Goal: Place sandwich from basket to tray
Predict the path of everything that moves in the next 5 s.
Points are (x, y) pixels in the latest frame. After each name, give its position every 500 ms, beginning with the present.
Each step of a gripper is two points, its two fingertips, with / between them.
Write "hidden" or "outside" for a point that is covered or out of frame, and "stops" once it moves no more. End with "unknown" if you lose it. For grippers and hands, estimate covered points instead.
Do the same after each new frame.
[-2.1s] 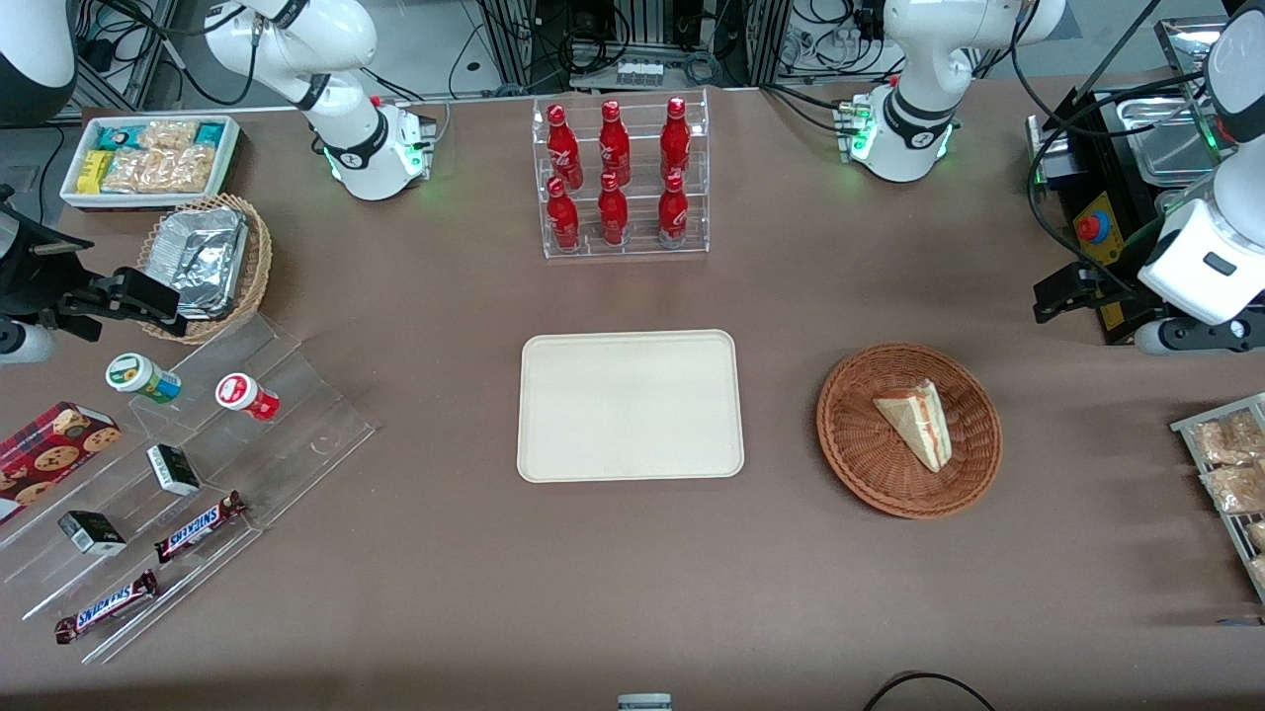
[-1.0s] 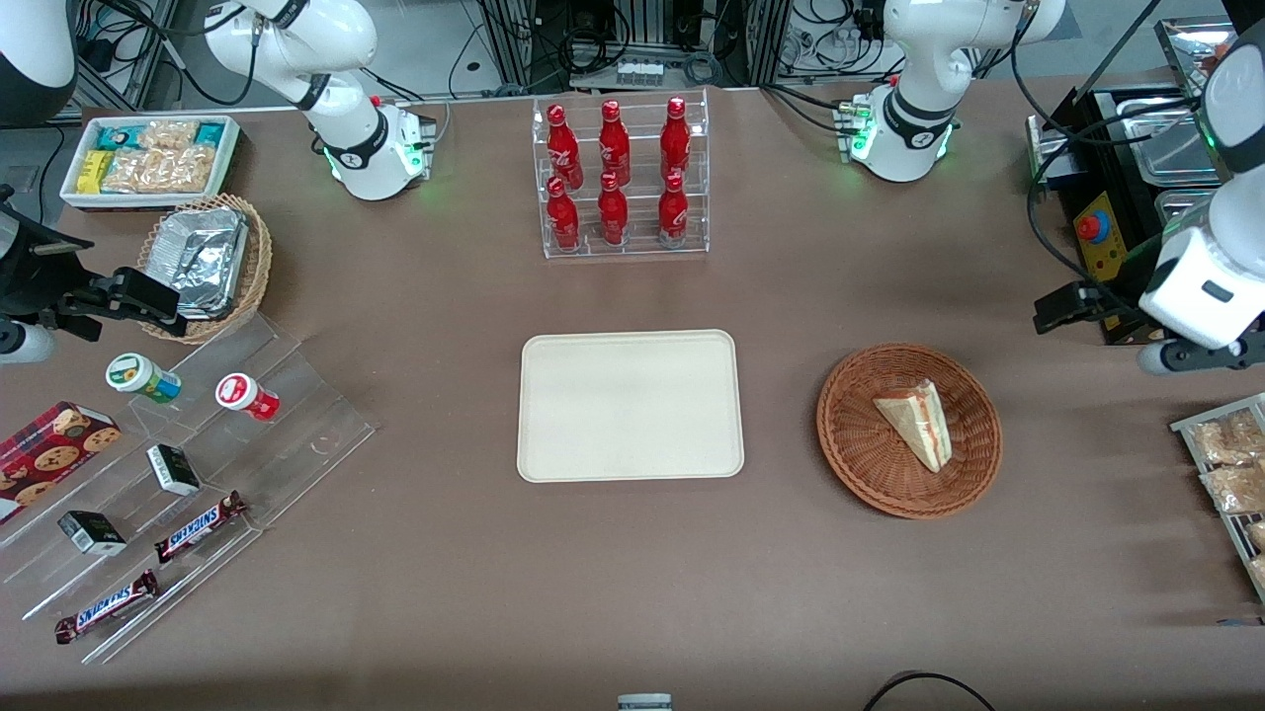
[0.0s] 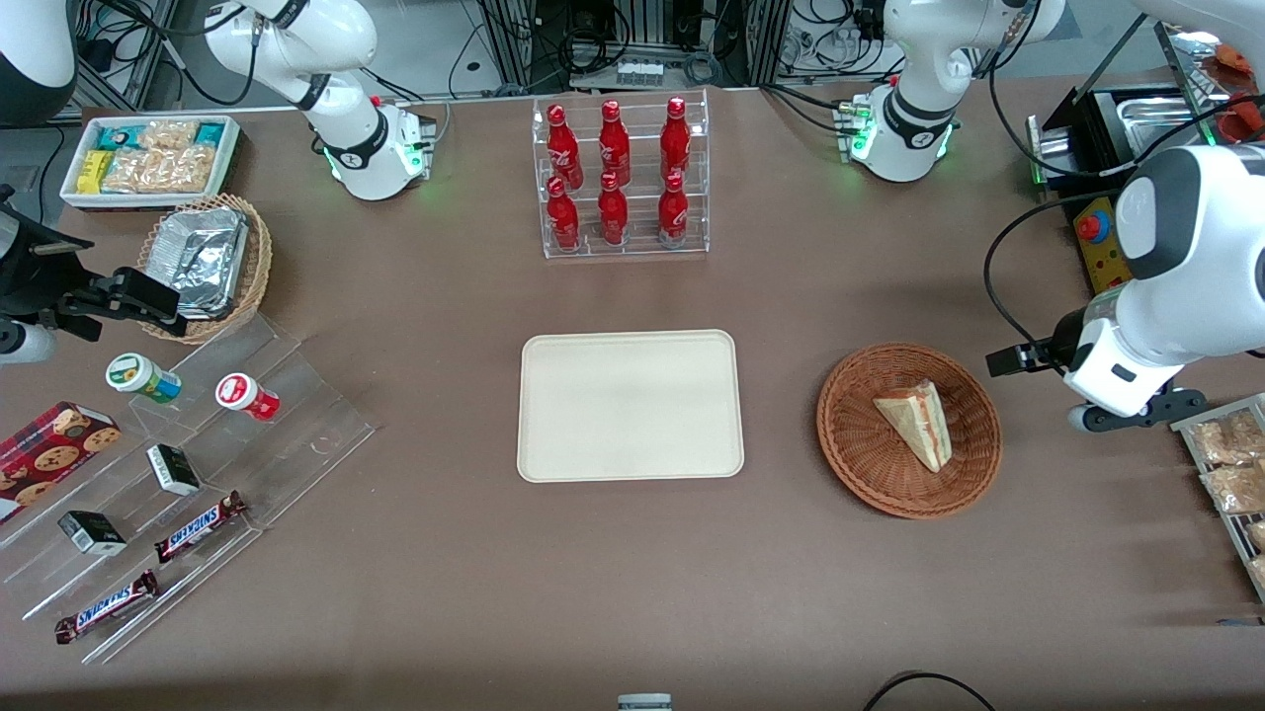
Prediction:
gripper: (994, 369)/(1059, 356) (979, 381)/(1038, 363) (960, 378)/(1016, 360) (945, 384)/(997, 361) (933, 393)/(979, 365) (910, 401)/(955, 374) (904, 402)/(948, 377) (905, 404)/(938, 385) (918, 400)/(925, 396) (922, 406)/(927, 402) (929, 402)/(935, 400)

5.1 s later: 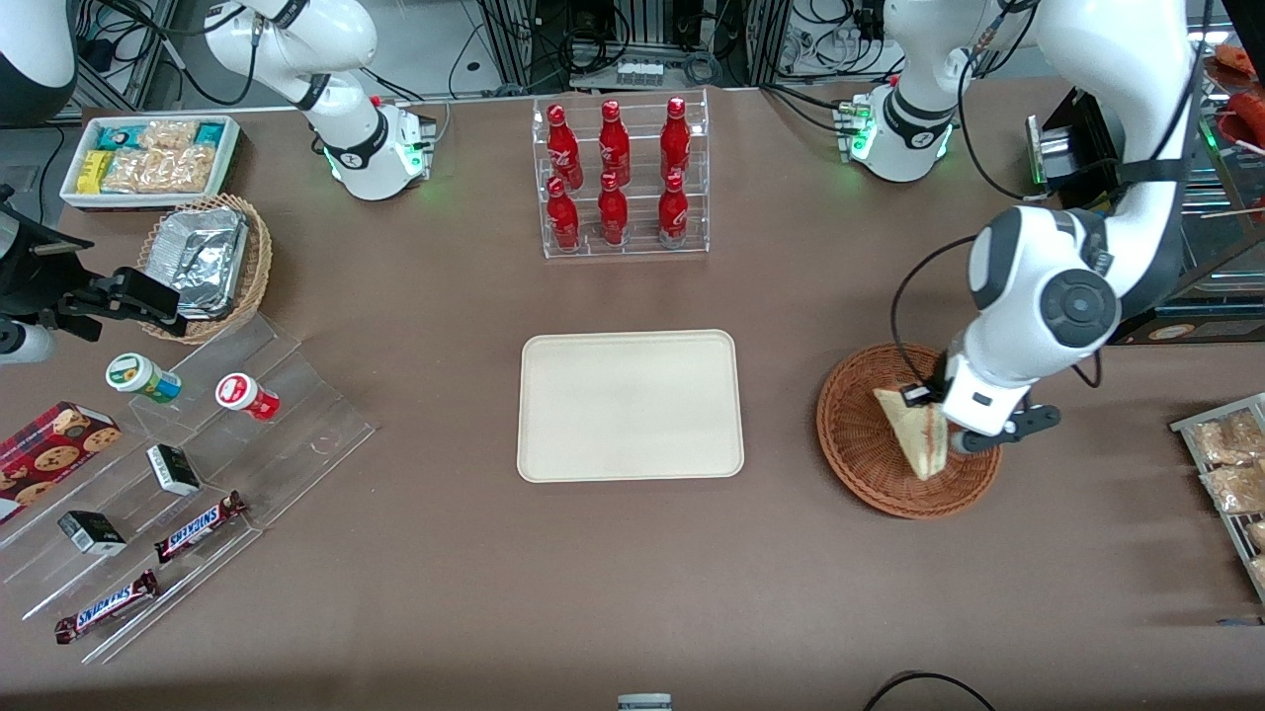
wrapped triangular sandwich: (915, 427) (840, 415) (772, 406) (716, 403) (693, 413) (687, 415) (682, 415) (682, 415) (682, 415) (682, 415) hidden
gripper: (919, 401)/(925, 399) (843, 382)/(850, 382) (780, 365)/(787, 365) (718, 369)/(724, 369) (698, 383)/(704, 384) (691, 387)/(697, 387) (685, 387)/(691, 387) (674, 386)/(704, 387) (662, 386)/(715, 387) (661, 399)/(715, 392) (671, 418)/(727, 411)

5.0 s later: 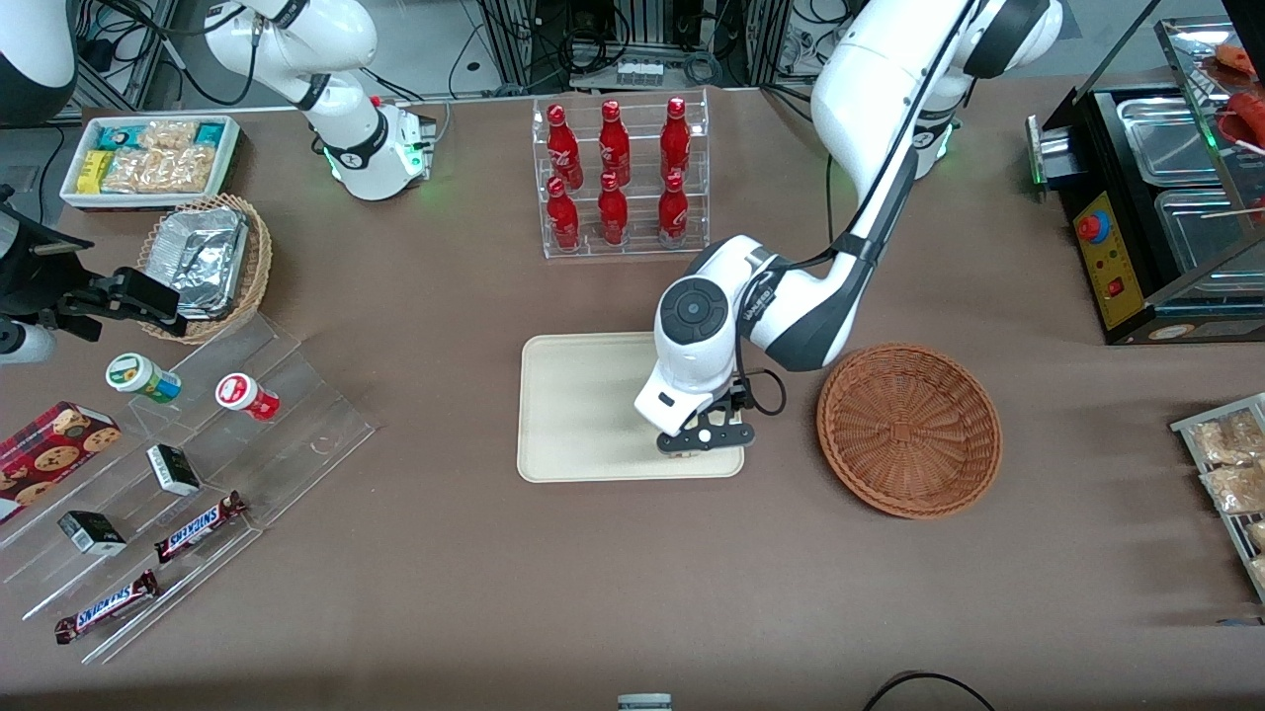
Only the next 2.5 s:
gripper: (672, 419)/(728, 412) (700, 429)/(760, 420) (757, 442)/(819, 424) (840, 437)/(903, 413) (931, 422)/(994, 389) (1045, 372)/(1114, 344)

